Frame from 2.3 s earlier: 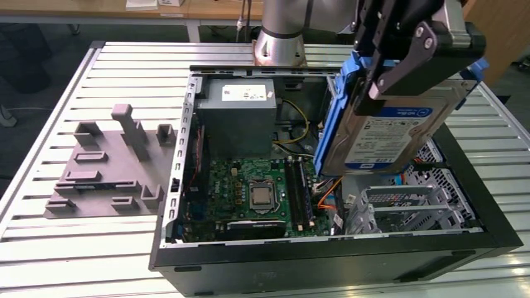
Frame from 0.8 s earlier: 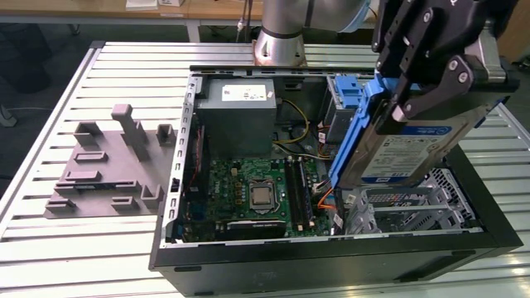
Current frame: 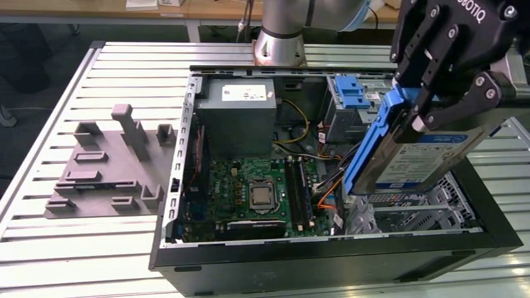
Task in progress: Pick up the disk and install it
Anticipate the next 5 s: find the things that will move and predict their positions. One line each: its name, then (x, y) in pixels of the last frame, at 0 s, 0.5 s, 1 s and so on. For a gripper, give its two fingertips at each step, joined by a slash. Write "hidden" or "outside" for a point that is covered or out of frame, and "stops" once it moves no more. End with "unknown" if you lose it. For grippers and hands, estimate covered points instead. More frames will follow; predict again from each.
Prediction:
hard disk in blue caddy: (419, 143) (425, 147) (428, 149) (430, 149) (434, 151) (437, 153) (440, 155) (442, 156) stops
gripper: (394, 116)/(404, 137) (400, 121)/(411, 142) (405, 122)/(416, 143) (407, 122)/(417, 143) (410, 125)/(420, 146) (415, 128)/(426, 148) (421, 129)/(432, 150) (421, 130)/(432, 150) (423, 130)/(434, 150) stops

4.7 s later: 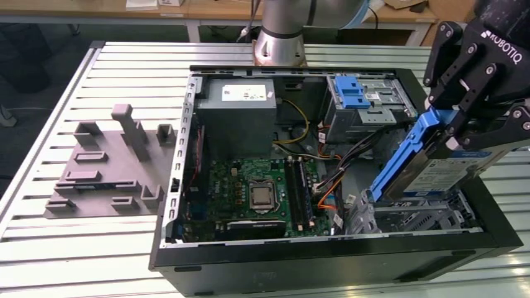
hard disk in blue caddy: (444, 157) (443, 158) (442, 160) (441, 161) (440, 161) (439, 162) (438, 163) (437, 164) (437, 164) (435, 166) (433, 168)
gripper: (425, 132)/(436, 152) (424, 134)/(435, 153) (423, 135)/(433, 155) (422, 136)/(432, 156) (421, 137)/(431, 157) (420, 139)/(430, 158) (419, 140)/(429, 160) (418, 141)/(428, 161) (418, 141)/(428, 161) (417, 143)/(427, 162) (415, 146)/(424, 165)

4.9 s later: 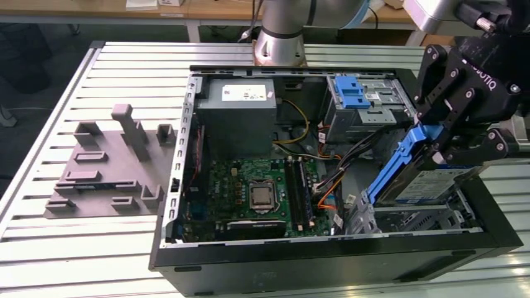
hard disk in blue caddy: (434, 167) (432, 169) (421, 181) (396, 206) (391, 211) stops
gripper: (415, 145)/(425, 164) (413, 149)/(422, 168) (412, 149)/(422, 168) (411, 148)/(422, 171) (408, 151)/(419, 176) (408, 158)/(415, 174) (410, 164)/(412, 168) (409, 169)/(409, 169) (408, 173)/(409, 173) (406, 176)/(406, 177) (405, 177)/(406, 177)

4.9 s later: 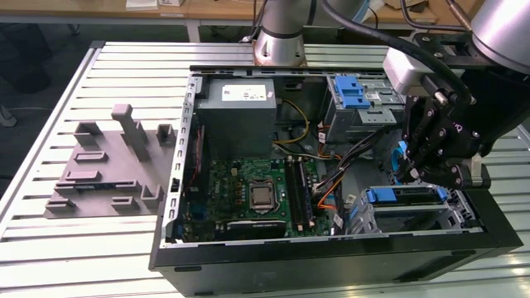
gripper: (405, 177)/(406, 177) (405, 177)/(406, 177) (407, 177)/(407, 177) (413, 177)/(413, 178) (420, 177)/(420, 178) (420, 177)/(421, 178) (422, 175)/(422, 176) (422, 173)/(422, 173) (421, 167)/(421, 168) stops

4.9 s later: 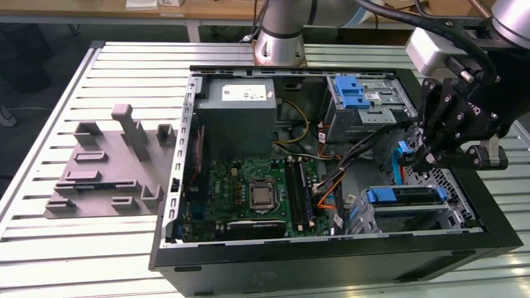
gripper: (420, 163)/(420, 164) (424, 163)/(424, 163) (428, 162)/(429, 163) (429, 159)/(429, 160) (428, 156)/(428, 157) (426, 154)/(428, 158) (423, 153)/(428, 161) (424, 156)/(428, 164) stops

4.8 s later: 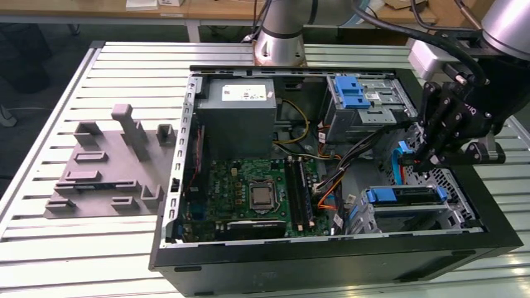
gripper: (422, 159)/(426, 167) (421, 159)/(425, 167) (420, 160)/(424, 168) (419, 161)/(423, 169) (419, 163)/(422, 168) (420, 163)/(422, 167) (421, 165)/(423, 169) (422, 169)/(424, 173) (423, 172)/(425, 176) stops

